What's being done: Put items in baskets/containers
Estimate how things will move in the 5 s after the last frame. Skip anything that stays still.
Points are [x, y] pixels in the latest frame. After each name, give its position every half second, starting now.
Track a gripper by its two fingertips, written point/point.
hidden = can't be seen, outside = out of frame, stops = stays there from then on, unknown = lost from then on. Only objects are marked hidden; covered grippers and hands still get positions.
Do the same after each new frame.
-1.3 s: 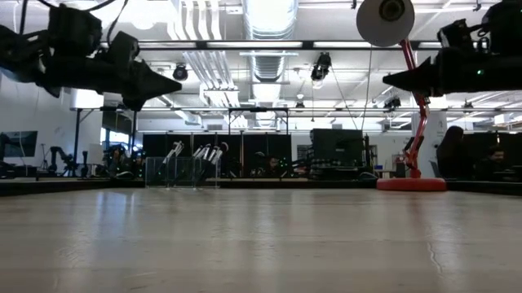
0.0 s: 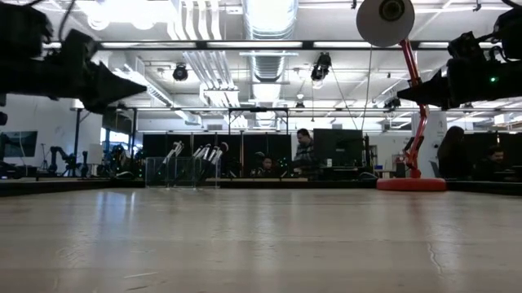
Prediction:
robot's right gripper: [397, 96]/[397, 96] [398, 80]/[398, 80] [395, 102]/[395, 102] [394, 118]/[394, 118] stops

